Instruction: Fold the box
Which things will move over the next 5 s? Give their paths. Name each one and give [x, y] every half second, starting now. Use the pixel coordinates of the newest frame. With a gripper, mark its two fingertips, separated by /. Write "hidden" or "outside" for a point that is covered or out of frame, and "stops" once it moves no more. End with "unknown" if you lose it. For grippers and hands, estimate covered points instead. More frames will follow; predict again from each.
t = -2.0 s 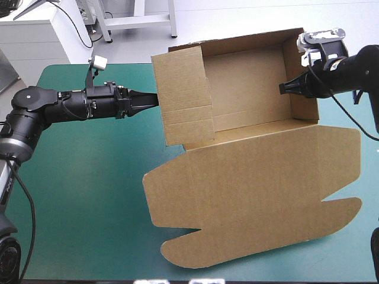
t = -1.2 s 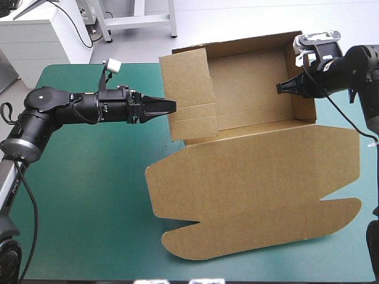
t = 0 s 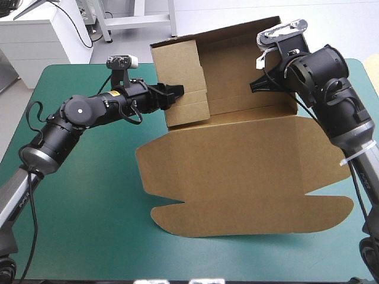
brown cardboard box: [240, 135] [237, 132] [236, 130] [237, 131] [236, 134] [234, 134] [235, 133] [232, 132] stops
left gripper: [183, 88]/[183, 92] [182, 80]/[183, 84] [176, 77]/[178, 86] [178, 79]/[180, 89] [186, 80]/[186, 85] [178, 74]/[180, 79] [174, 73]/[175, 78] [172, 72]/[173, 77] [173, 73]/[174, 78] [179, 77]/[180, 83] [178, 77]/[179, 83]
right gripper: [278, 83]/[283, 82] [273, 81]/[278, 80] [274, 80]/[279, 79] [274, 80]/[279, 79] [271, 82]/[275, 80] stops

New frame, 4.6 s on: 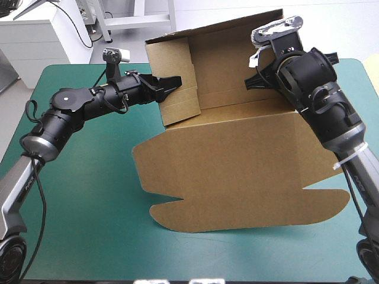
brown cardboard box: [236, 131] [231, 131] [227, 130] [223, 130] [218, 135] [206, 166] [204, 197] stops
left gripper: [181, 78]/[181, 83] [177, 77]/[178, 83] [174, 76]/[175, 82] [169, 75]/[170, 80] [159, 78]/[158, 82] [152, 103]/[149, 104] [155, 132]/[151, 132] [161, 139]/[145, 137] [151, 107]/[133, 107] [120, 118]/[105, 119] [84, 160]/[70, 160]
right gripper: [272, 80]/[277, 79] [268, 80]/[273, 79] [263, 80]/[268, 79] [259, 80]/[264, 79] [257, 83]/[262, 82] [252, 109]/[256, 108] [248, 139]/[252, 138] [240, 144]/[259, 141] [235, 131]/[262, 127] [235, 129]/[262, 125] [234, 136]/[260, 132]

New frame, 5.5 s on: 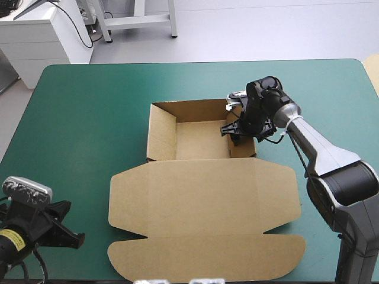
brown cardboard box: [204, 197] [228, 193] [259, 185] [295, 175] [330, 166] [336, 164] stops
left gripper: [69, 203]/[64, 203] [65, 213]/[60, 212] [62, 219]/[58, 218] [62, 223]/[58, 222] [61, 227]/[57, 225] [61, 226]/[56, 224] [65, 231]/[61, 229] [73, 241]/[69, 238] [77, 243]/[73, 240] [80, 244]/[76, 241] [81, 244]/[78, 241]
right gripper: [235, 144]/[258, 141] [256, 131]/[266, 129] [289, 121]/[293, 120] [330, 114]/[332, 114] [370, 107]/[372, 108] [339, 139]/[358, 136] [326, 176]/[345, 172] [332, 211]/[338, 209] [329, 215]/[334, 214] [326, 216]/[330, 215] [324, 217]/[329, 215]

